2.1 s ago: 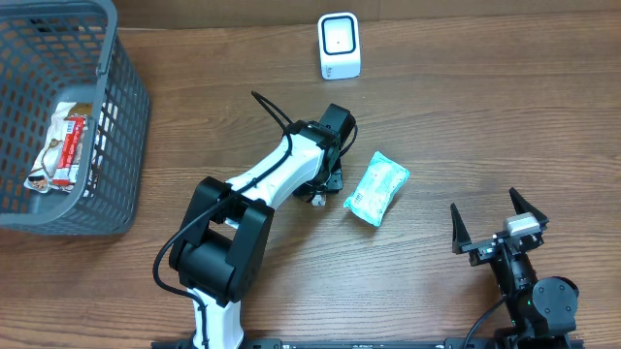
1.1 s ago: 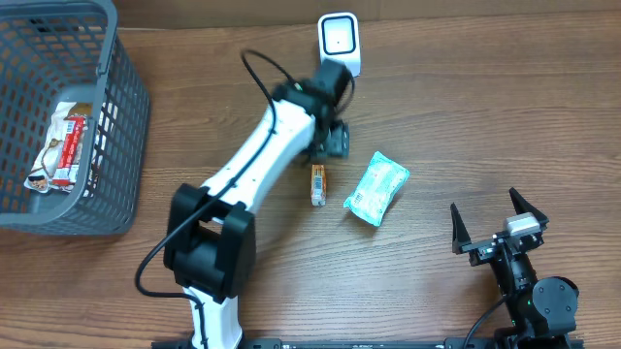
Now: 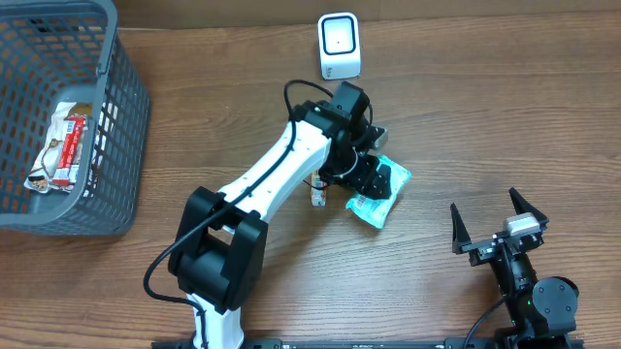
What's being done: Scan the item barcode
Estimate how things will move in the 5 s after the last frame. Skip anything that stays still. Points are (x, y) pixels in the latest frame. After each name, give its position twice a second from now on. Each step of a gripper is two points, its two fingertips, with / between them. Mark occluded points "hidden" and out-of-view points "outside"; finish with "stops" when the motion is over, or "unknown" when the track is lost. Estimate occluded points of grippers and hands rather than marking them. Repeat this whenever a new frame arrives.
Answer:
teal wipes packet: (378, 191) (391, 195) (388, 191) (396, 190) (404, 188) (411, 192) (405, 187) (399, 182) (394, 176) (383, 168) (372, 168)
robot's left gripper: (354, 185)/(387, 195) (368, 195)/(398, 201) (367, 195)/(395, 195) (374, 198)/(399, 195) (388, 196)/(411, 194) (396, 200)/(418, 198) (393, 197)/(414, 197) (392, 188)/(400, 187) (387, 179)/(390, 179) (382, 172)/(383, 172) (362, 166)/(362, 166)

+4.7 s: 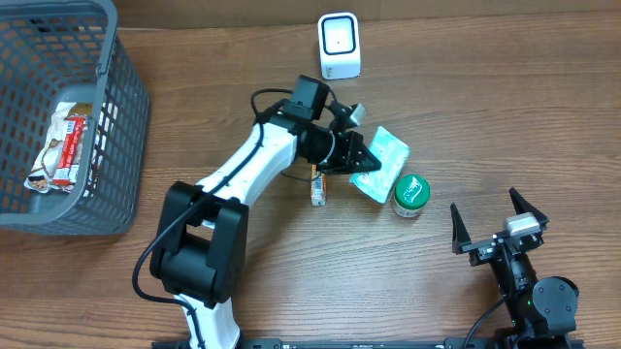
teal wipes packet: (379, 165) (366, 170) (361, 177) stops
robot's left gripper: (375, 167)/(375, 166) (361, 172)/(361, 172) (354, 178)/(362, 176) (351, 178)/(366, 176) (350, 157)/(364, 156) (270, 80)/(291, 81) (129, 49)/(177, 44) outside/(50, 73) outside/(15, 88) (23, 137)/(71, 116) (54, 150)/(97, 135)

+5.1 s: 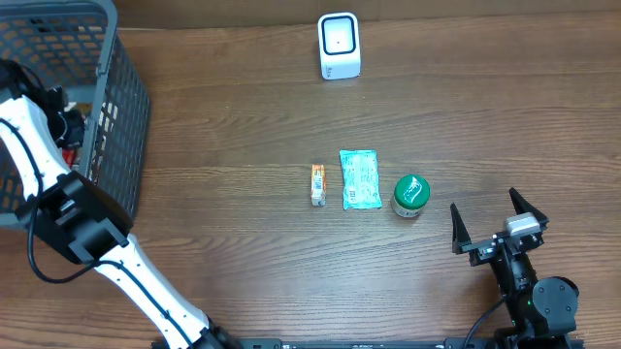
beige printed snack pouch: (60, 147) (62, 148) (62, 148) (62, 148) (60, 140) (50, 111) (27, 85) (69, 62) (166, 93) (239, 159) (254, 186)
red stick packet: (69, 151) (69, 151) (69, 151) (69, 151) hidden (46, 108) (26, 95) (61, 64) (156, 103) (230, 164) (247, 188)
robot's left gripper: (59, 154)/(102, 139) (70, 161)/(111, 148) (74, 161)/(109, 150) (88, 159)/(101, 155) (89, 157)/(95, 155) (53, 124)/(58, 120) (24, 87)/(30, 81) (44, 42)/(51, 36) (166, 93)/(174, 90) (244, 167)/(251, 166) (253, 190)/(259, 188)

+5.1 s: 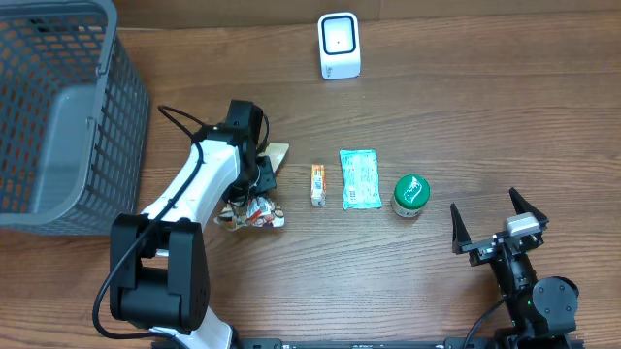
robot's left gripper: (253, 195)/(259, 193) (239, 204)/(273, 194) (238, 202)/(272, 194) (227, 185)/(253, 177) (179, 189)/(222, 166) stops
robot's right gripper: (455, 206)/(509, 190) (455, 206)/(509, 190) (455, 206)/(509, 190) (454, 206)/(509, 190) (455, 206)/(509, 190) (455, 206)/(509, 190) (454, 206)/(509, 190) (455, 206)/(509, 190) (457, 203)/(505, 194) (520, 189)/(581, 189) (501, 161)/(563, 179)

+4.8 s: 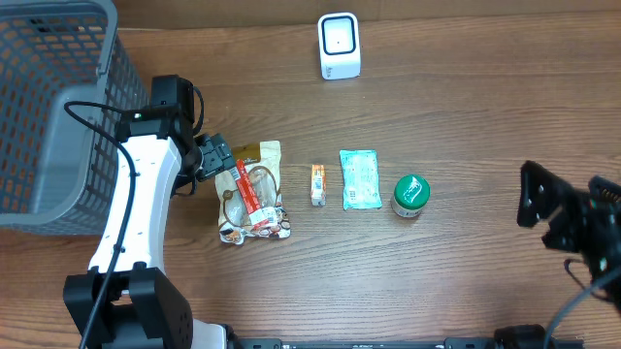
robot's right gripper: (526, 164)/(590, 177) (457, 146)/(509, 169) (411, 162)/(461, 180) (392, 184)/(442, 196) (391, 189)/(438, 202) (396, 188)/(431, 199) (395, 187)/(433, 198) (394, 186)/(432, 197) (400, 191)/(430, 200) (398, 187)/(428, 184) (400, 181)/(434, 173)

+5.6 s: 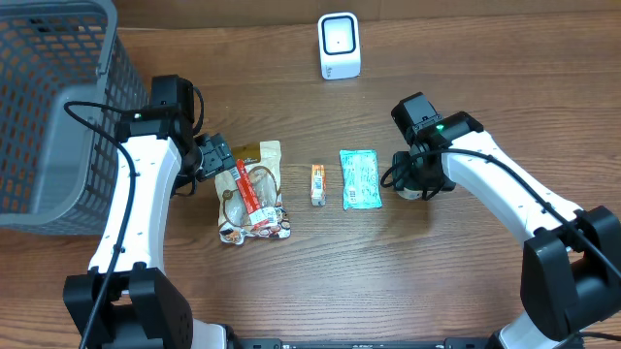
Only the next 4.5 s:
robot's right gripper: (401, 182)/(430, 182) (397, 181)/(427, 176) (390, 181)/(437, 173) (383, 165)/(431, 160) (386, 169)/(434, 163) (386, 169)/(433, 163) (384, 171)/(430, 165) (385, 175)/(431, 169) (391, 177)/(432, 171) (398, 177)/(436, 171)

